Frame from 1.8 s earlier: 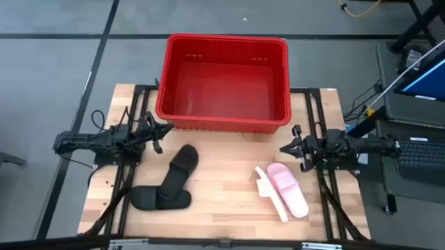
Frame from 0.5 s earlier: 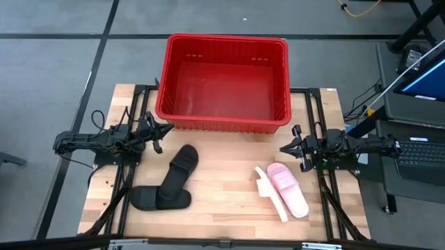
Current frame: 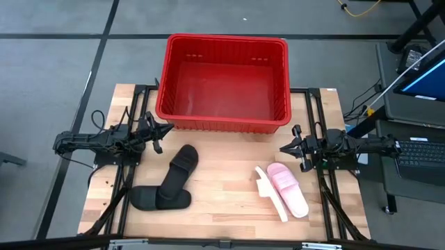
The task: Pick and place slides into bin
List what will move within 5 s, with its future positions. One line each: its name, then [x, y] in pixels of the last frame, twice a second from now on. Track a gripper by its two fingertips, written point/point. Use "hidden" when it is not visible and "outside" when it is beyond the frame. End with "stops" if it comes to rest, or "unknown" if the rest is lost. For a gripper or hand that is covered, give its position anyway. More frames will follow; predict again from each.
robot's left gripper: [175, 125]/[175, 125] [175, 125]/[175, 125] [175, 125]/[175, 125] [174, 148]/[174, 148] [176, 134]/[176, 134] [179, 128]/[179, 129] [189, 151]/[189, 151] [198, 164]/[198, 164] [205, 166]/[205, 166] [205, 161]/[205, 161] [205, 161]/[205, 161]
robot's right gripper: [281, 150]/[280, 149] [281, 150]/[281, 149] [280, 147]/[280, 146] [280, 144]/[279, 143] [284, 146]/[284, 146] [288, 141]/[288, 141] [292, 167]/[292, 167] [303, 186]/[303, 186] [303, 198]/[303, 198] [296, 197]/[296, 196] [288, 194]/[287, 192]

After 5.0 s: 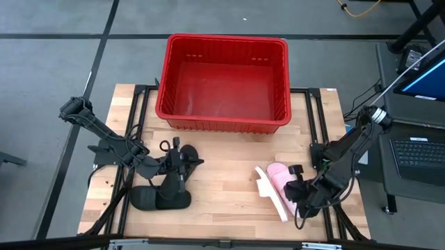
pink slide sandal: [288, 190] [288, 190] [288, 190] [287, 190] [287, 188] [287, 188] [292, 185] [284, 181] [272, 169] [260, 144] [256, 119]
pink slide sandal: [271, 193] [271, 193] [271, 193] [271, 193] [274, 191] [275, 190] [275, 190] [277, 190] [281, 187] [286, 184] [286, 184]
robot's right gripper: [288, 194]/[287, 192] [290, 191]/[289, 183] [287, 191]/[286, 182] [287, 189]/[287, 180] [285, 185]/[285, 180] [285, 183]/[285, 182] [294, 174]/[294, 173] [288, 173]/[288, 172] [272, 158]/[272, 158] [262, 131]/[263, 131] [257, 107]/[257, 106]

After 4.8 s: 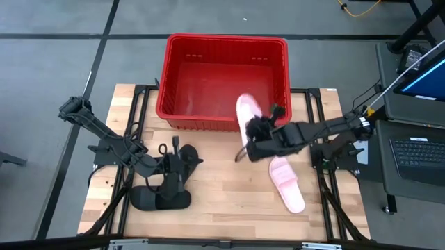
pink slide sandal: [254, 128] [258, 106] [262, 89] [267, 83] [264, 86] [261, 88] [261, 90] [261, 94] [262, 99] stops
robot's left gripper: [204, 160]/[204, 160] [203, 159]/[203, 159] [203, 157]/[203, 157] [203, 156]/[203, 157] [202, 153]/[202, 153] [201, 150]/[201, 150] [200, 148]/[200, 148] stops
robot's right gripper: [256, 117]/[256, 116] [259, 93]/[260, 92] [270, 75]/[270, 74] [274, 68]/[274, 68] [266, 77]/[266, 77] [264, 78]/[264, 78] [263, 81]/[263, 81] [264, 86]/[264, 85] [263, 89]/[264, 89] [262, 94]/[262, 94] [260, 97]/[260, 96]

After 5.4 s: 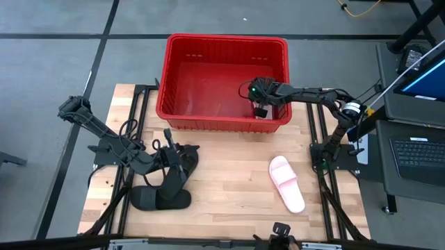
robot's right gripper: [261, 97]/[261, 96] [260, 98]/[260, 97] [258, 100]/[259, 98] [259, 104]/[262, 96] [258, 99]/[260, 90] [258, 88]/[260, 80] [258, 83]/[258, 82] [254, 102]/[254, 102] [261, 144]/[261, 144] [277, 172]/[277, 171] [291, 178]/[291, 178]

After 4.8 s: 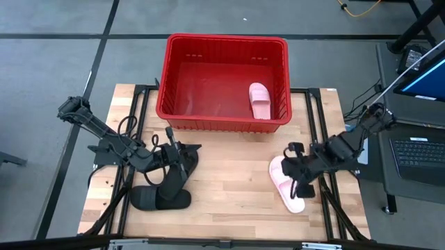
pink slide sandal: [286, 184] [286, 184] [286, 184] [286, 184] [286, 184] [285, 184] [285, 183] [283, 185] [280, 187] [271, 176] [259, 154]
robot's left gripper: [202, 145]/[202, 145] [202, 145]/[202, 145] [202, 145]/[202, 145] [202, 145]/[202, 145] [202, 145]/[202, 145] [202, 145]/[202, 145] [202, 145]/[202, 145] [202, 146]/[202, 146] [202, 146]/[202, 146] [202, 145]/[202, 145] [194, 142]/[194, 142]
robot's right gripper: [286, 176]/[286, 176] [295, 184]/[295, 183] [291, 191]/[291, 186] [287, 188]/[287, 178] [288, 184]/[289, 176] [285, 181]/[285, 173] [284, 182]/[284, 174] [284, 179]/[284, 177] [281, 179]/[281, 178] [271, 165]/[272, 164] [260, 142]/[261, 141]

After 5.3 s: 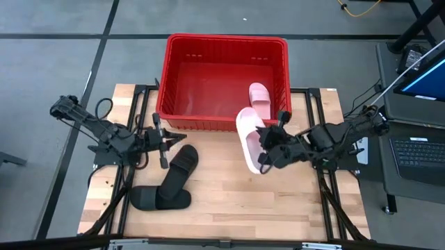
pink slide sandal: [253, 140] [252, 112] [250, 90] [247, 80] [243, 80] [239, 87] [238, 92] [239, 96] [241, 98] [242, 100] [243, 102]
robot's left gripper: [187, 135]/[187, 135] [187, 120]/[187, 120] [187, 109]/[187, 109] [185, 102]/[185, 102] stops
robot's right gripper: [256, 128]/[257, 128] [252, 98]/[253, 97] [255, 76]/[255, 76] [254, 63]/[254, 63] [245, 69]/[245, 69] [239, 78]/[239, 77] [237, 83]/[237, 82] [238, 87]/[238, 87] [241, 91]/[241, 91] [240, 93]/[240, 93] [241, 96]/[241, 96]

